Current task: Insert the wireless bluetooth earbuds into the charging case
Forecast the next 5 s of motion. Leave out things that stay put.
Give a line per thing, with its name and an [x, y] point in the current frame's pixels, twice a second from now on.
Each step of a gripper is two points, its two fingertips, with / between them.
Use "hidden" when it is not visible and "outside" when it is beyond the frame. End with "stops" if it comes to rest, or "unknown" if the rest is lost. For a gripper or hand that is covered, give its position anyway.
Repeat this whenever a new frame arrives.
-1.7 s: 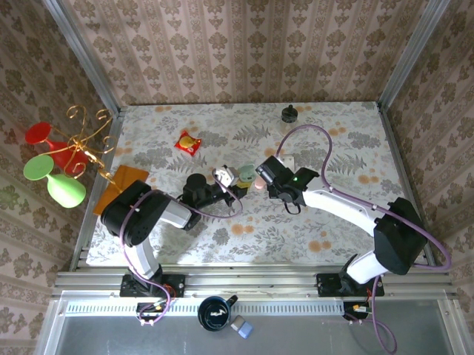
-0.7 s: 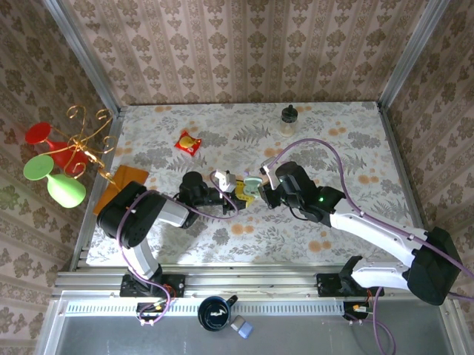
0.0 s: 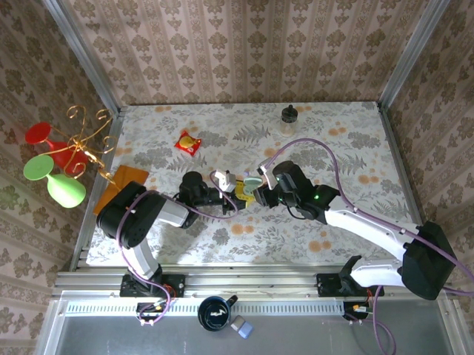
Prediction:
mint green charging case: [253, 186] [248, 183] [217, 164] [185, 147] [179, 146] [180, 147] [183, 148] [195, 155] [204, 161] stops
mint green earbud: [253, 190] [250, 186] [220, 167] [190, 149] [183, 147] [185, 149] [188, 150] [200, 158] [208, 163] stops
robot's left gripper: [252, 190]/[253, 197] [248, 185]/[250, 193] [225, 170]/[229, 177] [185, 150]/[193, 155] [180, 150]/[187, 154] [180, 150]/[187, 154] [180, 150]/[188, 154] [198, 159]/[205, 165] [203, 164]/[210, 170] stops
robot's right gripper: [255, 191]/[264, 186] [268, 177]/[280, 173] [259, 182]/[271, 181] [217, 195]/[228, 192] [201, 200]/[210, 198] [201, 201]/[206, 199] [208, 202]/[210, 201] [257, 200]/[260, 200] [270, 210]/[274, 210] [263, 214]/[272, 214] [263, 204]/[272, 204]

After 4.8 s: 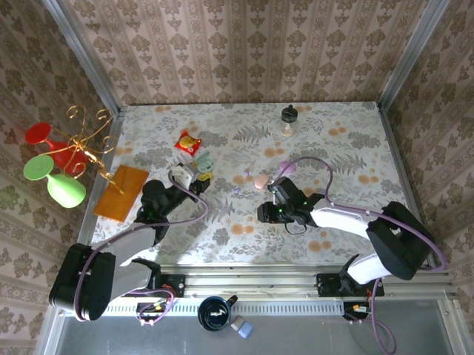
mint green charging case: [204, 163] [205, 164] [207, 165] [209, 166] [209, 166] [219, 173] [236, 178] [244, 179] [243, 178] stops
mint green earbud: [208, 165] [210, 166] [211, 167] [213, 169] [213, 168] [223, 175] [239, 180] hidden hidden hidden hidden
mint green earbud: hidden hidden hidden [268, 217] [268, 217] [266, 203] [256, 188] hidden hidden hidden hidden
robot's left gripper: [204, 165]/[210, 171] [206, 166]/[212, 172] [206, 167]/[213, 173] [208, 169]/[214, 175] [207, 169]/[214, 175] [215, 173]/[221, 179] [234, 179]/[239, 186] [246, 180]/[251, 187] [246, 178]/[251, 185] [246, 175]/[251, 182] [249, 180]/[253, 187]
robot's right gripper: [260, 214]/[269, 215] [261, 200]/[270, 200] [261, 205]/[268, 205] [264, 211]/[270, 210] [266, 213]/[270, 213] [269, 208]/[272, 208] [260, 184]/[262, 183] [247, 178]/[249, 177] [243, 177]/[245, 177] [246, 176]/[252, 175] [249, 167]/[254, 166]

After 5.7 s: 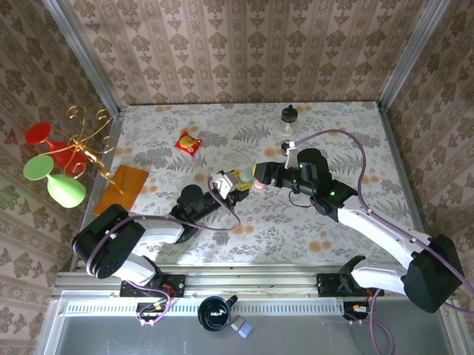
mint green charging case: [247, 175] [247, 172] [248, 174] [275, 179] [282, 187] stops
robot's left gripper: [245, 174]/[251, 181] [247, 172]/[253, 179] [243, 166]/[256, 183] [239, 171]/[256, 194] [238, 179]/[255, 201] [237, 178]/[255, 199] [242, 174]/[260, 195] [242, 174]/[260, 195] [240, 177]/[258, 197] [238, 175]/[254, 198] [239, 189]/[246, 211]
robot's right gripper: [254, 167]/[267, 168] [246, 168]/[253, 172] [251, 166]/[253, 168] [284, 171]/[288, 174] [283, 178]/[288, 181] [298, 167]/[315, 174] [318, 191]/[338, 198] [312, 196]/[329, 200] [313, 196]/[322, 199] [287, 191]/[295, 190] [257, 202]/[261, 194]

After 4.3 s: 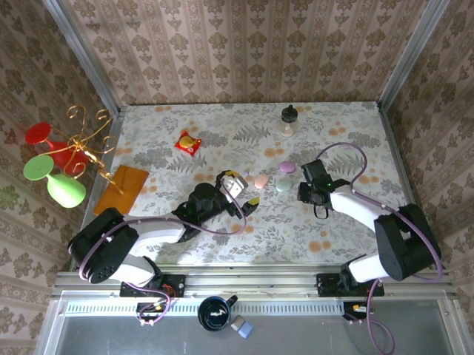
robot's left gripper: [239, 176]/[257, 197] [235, 181]/[247, 204] [244, 200]/[247, 219] [248, 209]/[248, 220] [248, 212]/[248, 219] [248, 210]/[248, 218] [247, 208]/[247, 216] [248, 206]/[248, 214] [249, 207]/[249, 214] [250, 204]/[250, 218] [251, 205]/[250, 220]
robot's right gripper: [303, 192]/[313, 194] [265, 196]/[271, 191] [250, 216]/[251, 207] [250, 219]/[250, 209] [251, 220]/[251, 210] [255, 215]/[257, 200] [257, 203]/[262, 188] [257, 199]/[261, 185] [255, 199]/[255, 198] stops

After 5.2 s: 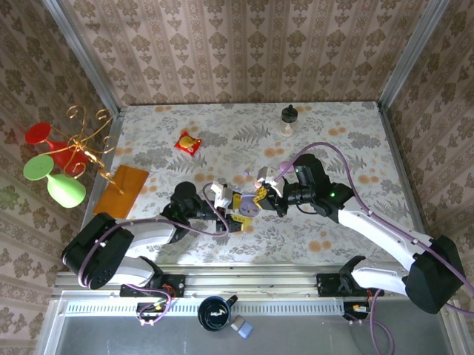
lavender charging case: [250, 205] [248, 201] [247, 197] [221, 177] [196, 166] [190, 164] [183, 162] [184, 163] [184, 163] [194, 166] [213, 172]
robot's left gripper: [252, 205]/[251, 220] [252, 207]/[251, 216] [248, 201]/[249, 209] [224, 180]/[227, 187] [199, 169]/[205, 175] [186, 165]/[193, 169] [186, 165]/[193, 169] [187, 166]/[194, 170] [188, 166]/[194, 171] [197, 170]/[203, 175] [217, 175]/[222, 182]
robot's right gripper: [253, 200]/[253, 199] [253, 199]/[253, 198] [253, 198]/[258, 182] [256, 171]/[269, 166] [243, 175]/[254, 168] [241, 174]/[247, 168] [243, 173]/[247, 167] [244, 174]/[247, 169] [245, 172]/[247, 169] [256, 171]/[260, 170] [259, 173]/[262, 174]

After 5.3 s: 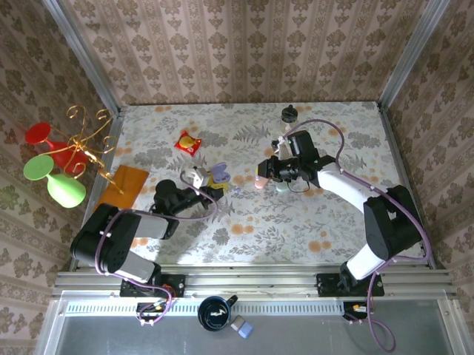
lavender charging case: [220, 173] [231, 176] [237, 178] [238, 178] [237, 176] [233, 174] [222, 175] [216, 177] [213, 178] [209, 177] [206, 176]
lavender earbud: [256, 172] [247, 175] [238, 178] [234, 179] [234, 179] [231, 177] [221, 179] [215, 182] [212, 183] [209, 182] [206, 180]
robot's left gripper: [222, 176]/[227, 183] [233, 178]/[237, 186] [240, 179]/[244, 187] [241, 180]/[245, 188] [240, 177]/[245, 185] [239, 176]/[244, 184] [223, 175]/[228, 182] [216, 179]/[222, 187] [216, 181]/[222, 188] [216, 181]/[222, 189] [202, 174]/[209, 181]
robot's right gripper: [256, 172]/[259, 173] [254, 172]/[256, 174] [238, 179]/[240, 179] [236, 177]/[239, 178] [235, 178]/[238, 179] [240, 176]/[247, 177] [249, 179]/[257, 180] [233, 179]/[242, 180] [228, 184]/[237, 184] [230, 192]/[239, 192] [236, 192]/[246, 191]

